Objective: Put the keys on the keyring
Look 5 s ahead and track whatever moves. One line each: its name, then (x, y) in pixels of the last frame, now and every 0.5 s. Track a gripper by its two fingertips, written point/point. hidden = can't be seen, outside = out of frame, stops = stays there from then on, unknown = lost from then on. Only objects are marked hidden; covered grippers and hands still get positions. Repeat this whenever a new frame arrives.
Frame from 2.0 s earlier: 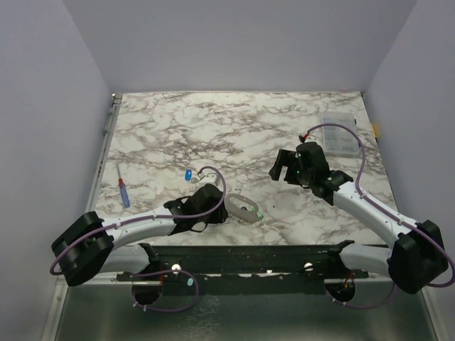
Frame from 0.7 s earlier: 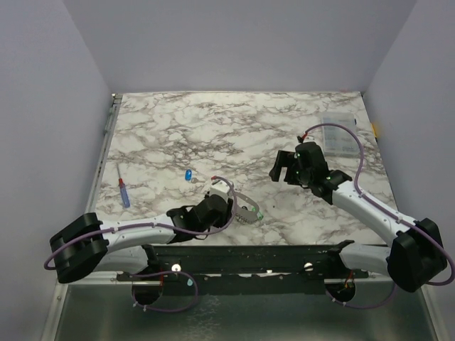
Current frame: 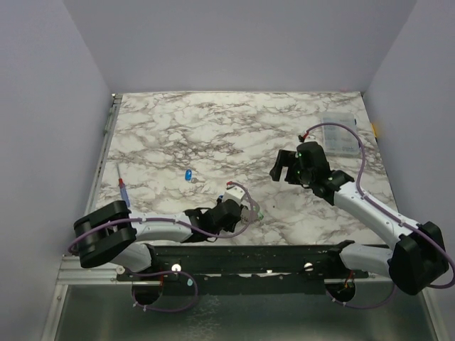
large metal keyring with small rings: (242, 208) (244, 206) (245, 206) (244, 206) (242, 206) (242, 206) (241, 202) (240, 198) (234, 197) stops
green-tagged key: (259, 215) (261, 215) (261, 215) (261, 215) (259, 215) (259, 215) (256, 216) (251, 219) (248, 221) stops
robot's left gripper: (232, 215)/(237, 218) (230, 212)/(237, 213) (233, 207)/(237, 207) (230, 210)/(237, 210) (231, 210)/(236, 210) (233, 209)/(233, 209) (243, 194)/(243, 194) (245, 185)/(245, 185) (238, 180)/(238, 180) (207, 201)/(219, 203) (216, 196)/(226, 197)
robot's right gripper: (272, 172)/(293, 174) (273, 170)/(294, 172) (266, 176)/(285, 178) (253, 194)/(264, 195) (251, 202)/(258, 203) (251, 202)/(257, 203) (255, 190)/(265, 189) (255, 177)/(266, 168) (255, 185)/(265, 175) (245, 187)/(258, 180) (245, 189)/(258, 182)

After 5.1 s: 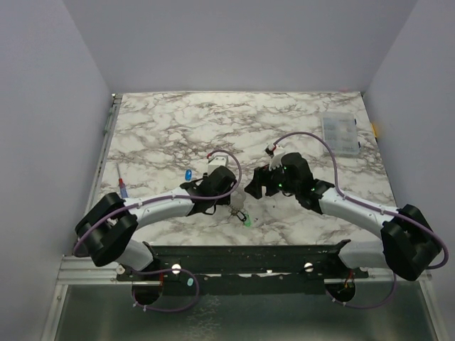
robot's left gripper: (218, 194)/(228, 195) (222, 193)/(228, 194) (225, 194)/(232, 195) (227, 208)/(236, 210) (215, 200)/(224, 200) (216, 202)/(224, 202) (224, 207)/(230, 208) (225, 207)/(230, 207) (225, 205)/(229, 205) (228, 203)/(228, 203) (227, 198)/(227, 198)

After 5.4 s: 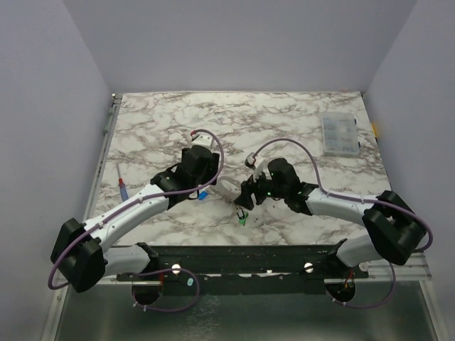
large metal keyring with small rings: (229, 190) (227, 190) (225, 188) (225, 187) (225, 187) (225, 187) (226, 186) (227, 183) (227, 180) (224, 182) (229, 184)
green-tagged key: (243, 220) (243, 219) (243, 217) (243, 215) (243, 214) (244, 213) (244, 211) (245, 207) (247, 203) (239, 205) (243, 196)
blue-tagged key: (203, 195) (203, 195) (203, 195) (203, 195) (203, 194) (205, 192) (207, 188) (210, 181) (212, 173) (208, 173) (209, 175)
robot's left gripper: (198, 168)/(214, 172) (178, 171)/(198, 175) (175, 170)/(195, 174) (175, 170)/(195, 173) (175, 170)/(195, 174) (175, 171)/(195, 175) (175, 171)/(195, 175) (186, 162)/(206, 169) (205, 169)/(218, 187) (210, 164)/(217, 189) (221, 169)/(224, 192)
robot's right gripper: (235, 201)/(243, 190) (235, 207)/(240, 197) (230, 203)/(234, 194) (229, 199)/(233, 192) (229, 196)/(232, 189) (231, 196)/(232, 193) (228, 190)/(228, 190) (231, 175)/(231, 175) (235, 182)/(235, 182) stops

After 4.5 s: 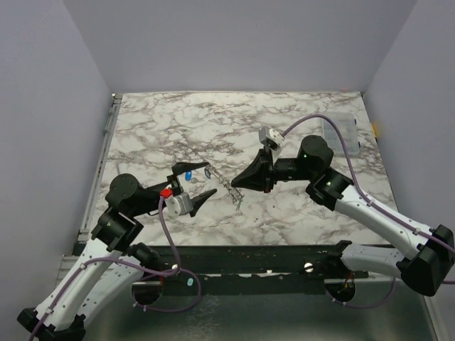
large metal keyring with small rings: (224, 183) (229, 184) (232, 190) (234, 191) (234, 187) (234, 181) (234, 177) (232, 174) (230, 163) (228, 149) (225, 139)
green-tagged key: (239, 205) (243, 195) (246, 205) (248, 206) (254, 202) (251, 191) (250, 185) hidden hidden hidden hidden
blue-tagged key: (208, 173) (209, 175) hidden hidden hidden hidden hidden hidden (211, 184) hidden hidden
robot's left gripper: (210, 164)/(217, 189) (223, 170)/(225, 193) (231, 174)/(232, 191) (231, 178)/(231, 188) (232, 186)/(232, 187) (228, 179)/(228, 179) (223, 170)/(223, 171) (226, 167)/(226, 168) (226, 160)/(226, 161) (225, 151)/(225, 152) (221, 143)/(221, 143)
robot's right gripper: (232, 182)/(232, 182) (234, 181)/(234, 181) (237, 188)/(237, 188) (238, 190)/(238, 190) (239, 188)/(239, 188) (243, 179)/(248, 164) (230, 181)/(237, 169) (226, 173)/(229, 170) (231, 157)/(231, 157) (224, 148)/(226, 147) (215, 141)/(219, 140)

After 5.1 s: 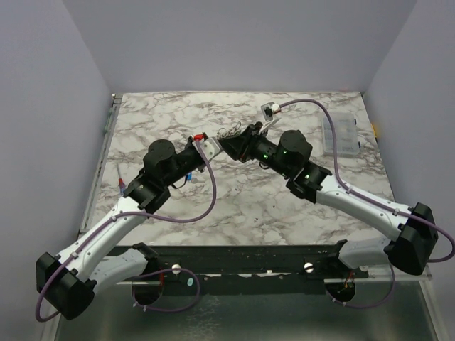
large metal keyring with small rings: (224, 138) (225, 148) (229, 164) (233, 181) (234, 183) (234, 184) (233, 185) (231, 185) (226, 188) (223, 192) (228, 189)
green-tagged key: hidden hidden hidden (249, 188) (251, 190) (250, 193) (248, 195) (247, 195) (240, 194) (234, 199) (243, 195)
blue-tagged key: hidden hidden hidden (214, 202) (216, 202) (216, 200) (213, 201) (210, 205) (204, 206) hidden (207, 207)
robot's left gripper: (222, 143)/(222, 143) (224, 147)/(225, 147) (226, 174)/(226, 174) (229, 184)/(229, 184) (230, 185)/(230, 185) (230, 189)/(230, 189) (228, 192)/(228, 192) (226, 190)/(226, 191) (221, 194)/(221, 194) (216, 198)/(217, 199) (226, 182)/(226, 182)
robot's right gripper: (216, 141)/(219, 140) (225, 136)/(236, 134) (245, 136)/(261, 133) (224, 154)/(241, 144) (224, 179)/(236, 172) (227, 186)/(235, 181) (232, 185)/(232, 185) (232, 183)/(233, 182) (228, 187)/(229, 186) (226, 192)/(226, 192) (239, 170)/(252, 164)

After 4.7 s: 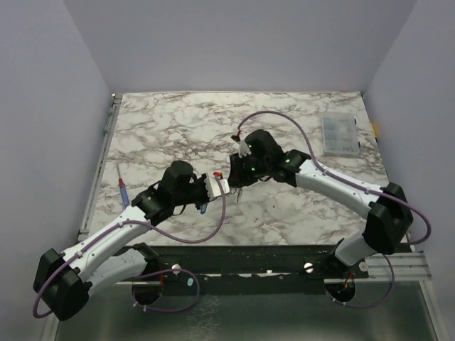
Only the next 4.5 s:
large metal keyring with small rings: (225, 189) (230, 189) (235, 193) (239, 202) (240, 204) (240, 206) (239, 205) (238, 203) (238, 199) (237, 196)
green-tagged key: (239, 195) (246, 194) (252, 199) (259, 212) (260, 214) (259, 217) (256, 220) (251, 222) (244, 220) (236, 222)
blue-tagged key: (203, 208) (209, 205) (214, 206) (218, 211) (218, 211) (219, 213) (221, 208) (223, 202) (229, 194) (235, 186)
robot's left gripper: (220, 191)/(221, 192) (228, 184)/(228, 185) (234, 195)/(234, 195) (237, 204)/(237, 204) (238, 205)/(237, 206) (237, 207)/(237, 207) (236, 197)/(235, 207) (233, 187)/(234, 205) (228, 166)/(236, 196) (230, 170)/(235, 184)
robot's right gripper: (230, 183)/(235, 181) (243, 173)/(254, 164) (238, 190)/(240, 175) (238, 200)/(237, 186) (236, 201)/(235, 194) (235, 201)/(235, 201) (237, 201)/(237, 201) (239, 194)/(239, 194) (238, 187)/(238, 187) (239, 185)/(239, 185)

